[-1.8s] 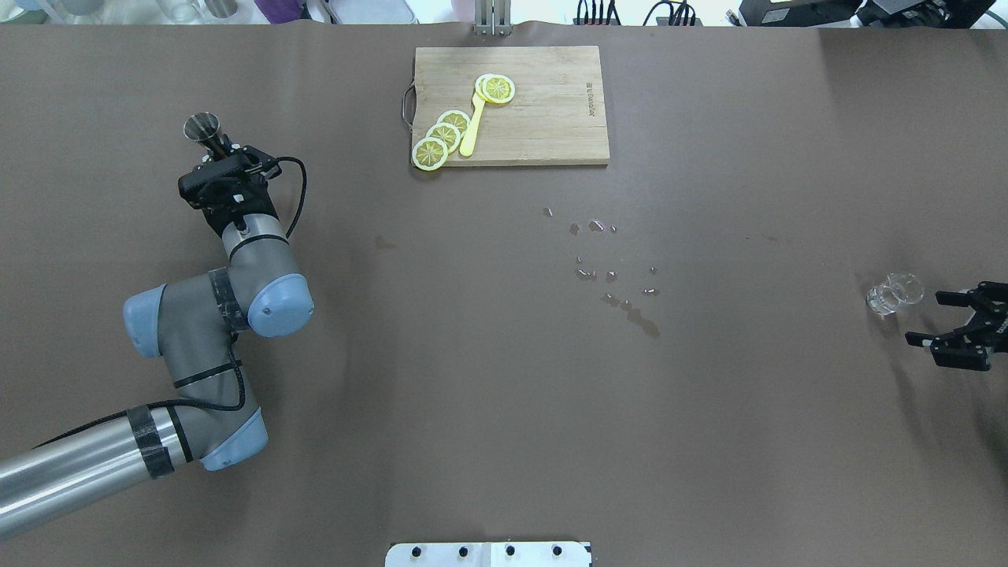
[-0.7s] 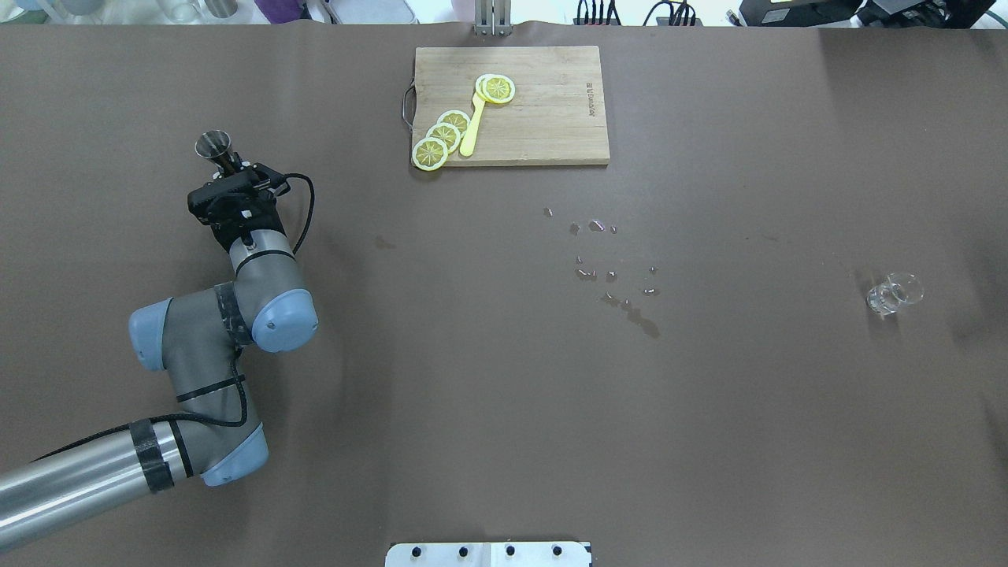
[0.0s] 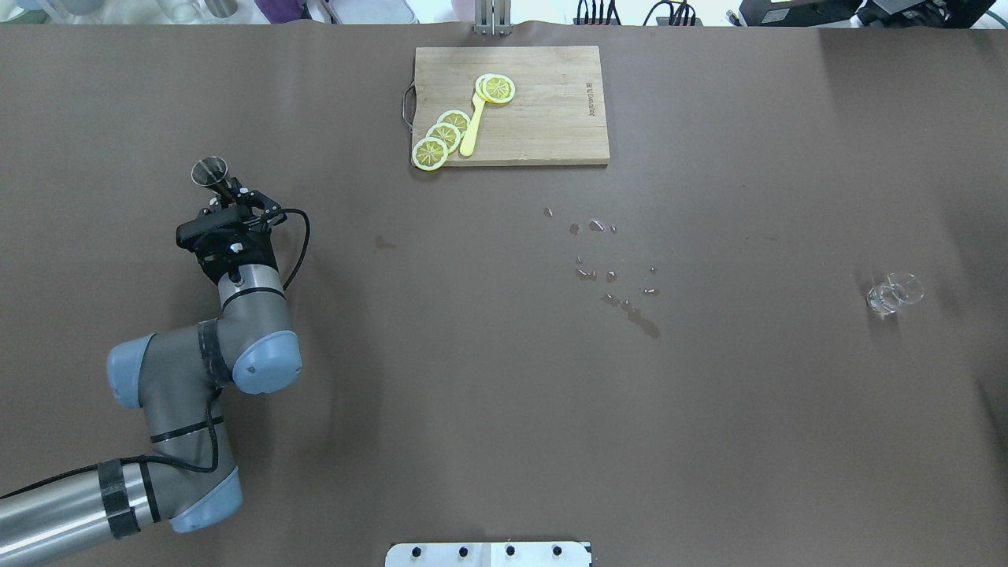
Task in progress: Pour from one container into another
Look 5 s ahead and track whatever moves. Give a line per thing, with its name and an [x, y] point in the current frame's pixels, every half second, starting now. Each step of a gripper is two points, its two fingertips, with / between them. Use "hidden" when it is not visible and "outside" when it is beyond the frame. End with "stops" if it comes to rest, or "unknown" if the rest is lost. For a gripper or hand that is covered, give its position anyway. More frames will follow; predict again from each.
steel jigger: [224, 189] [225, 213] [221, 229] [224, 236] [228, 242] [228, 243] [228, 243] [228, 243] hidden [228, 243] hidden
robot's left gripper: [223, 186]/[236, 181] [224, 207]/[237, 203] [220, 224]/[233, 220] [217, 227]/[235, 222] [198, 238]/[255, 223] [198, 234]/[258, 218] [171, 228]/[235, 213] [163, 214]/[233, 203] [187, 209]/[259, 207] [253, 197]/[322, 207] [300, 178]/[363, 203]

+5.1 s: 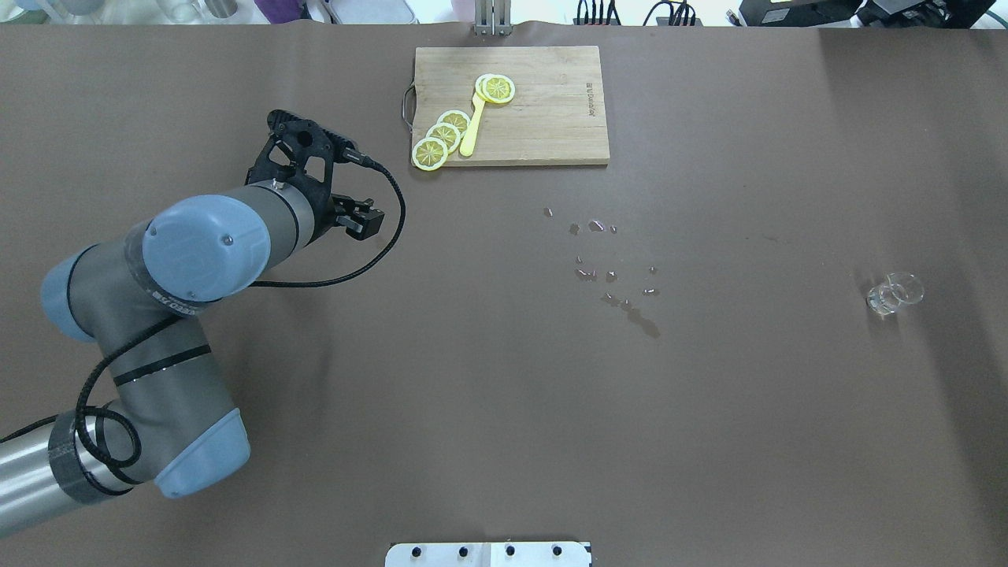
robot's left gripper: [305, 177]/[366, 204] [298, 160]/[351, 194] [212, 96]/[261, 134] [53, 70]/[107, 104] outside outside outside outside outside outside outside

